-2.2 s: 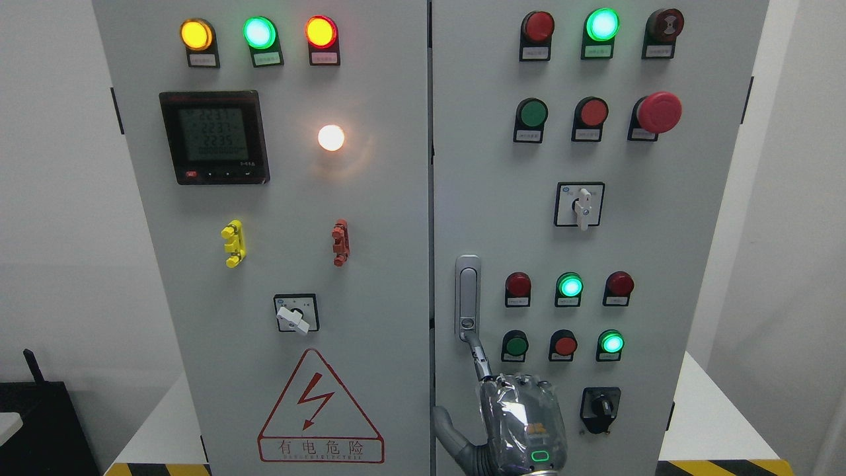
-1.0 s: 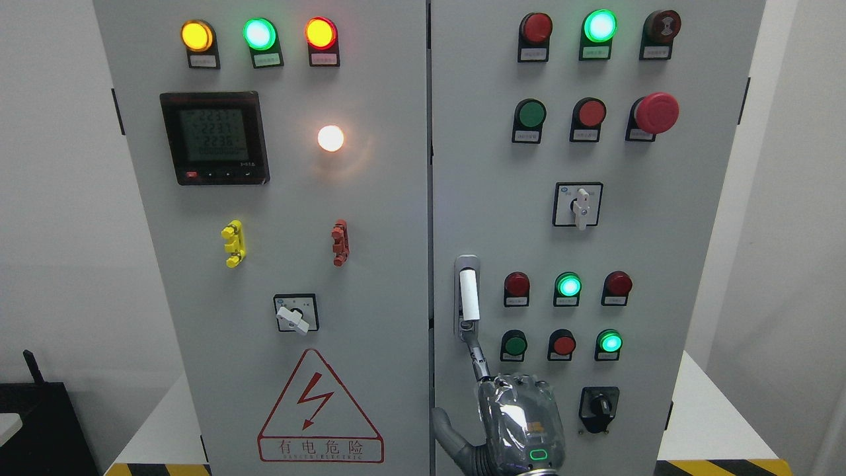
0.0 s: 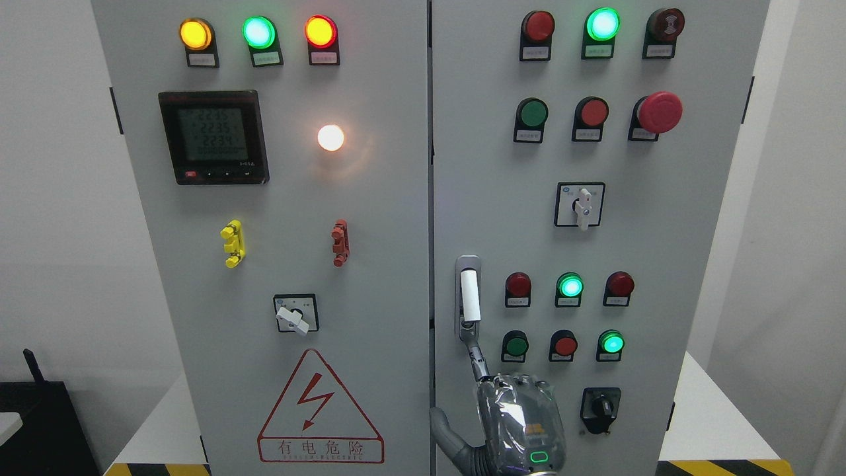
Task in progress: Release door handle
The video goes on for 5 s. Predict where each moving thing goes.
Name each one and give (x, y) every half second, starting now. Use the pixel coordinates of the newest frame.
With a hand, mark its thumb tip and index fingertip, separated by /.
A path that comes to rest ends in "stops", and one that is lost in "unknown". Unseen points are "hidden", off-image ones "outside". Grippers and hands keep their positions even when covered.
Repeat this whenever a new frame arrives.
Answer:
grey five-fingered robot hand: (435, 411)/(468, 335) (442, 419)/(469, 340) (446, 400)/(477, 369) (449, 375)/(486, 369) (449, 349)/(490, 349) (448, 334)/(488, 334) (447, 328)/(487, 328) (449, 326)/(488, 326) (453, 323)/(492, 324) (457, 320)/(495, 322) (461, 317)/(500, 321)

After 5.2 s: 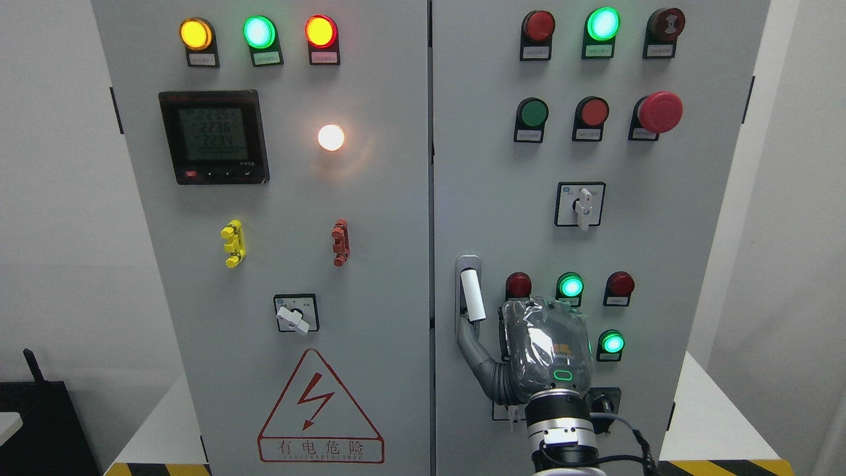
silver door handle lever: (472, 295) (475, 294) (478, 293) (480, 291) (482, 289) (483, 287) stops
grey five-fingered robot hand: (463, 316)/(502, 320) (468, 316)/(508, 319) (476, 315)/(515, 318) (482, 313)/(520, 315) (489, 310)/(525, 312) (494, 307)/(529, 308) (497, 304)/(533, 304) (500, 300)/(537, 300) (501, 299)/(538, 298) (501, 303)/(538, 303) (507, 323)/(541, 319)

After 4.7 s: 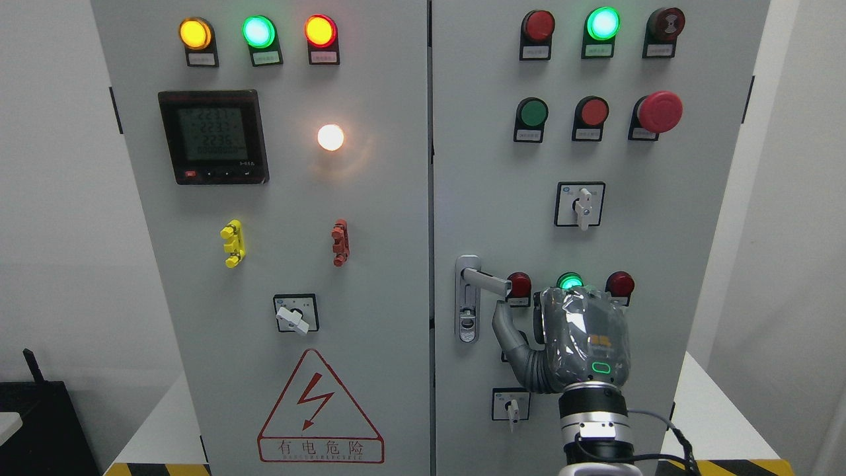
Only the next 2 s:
grey five-fingered robot hand: (501, 304)/(538, 305) (512, 337)/(543, 329) (537, 360)/(558, 327) (579, 353)/(610, 275) (593, 352)/(628, 272)

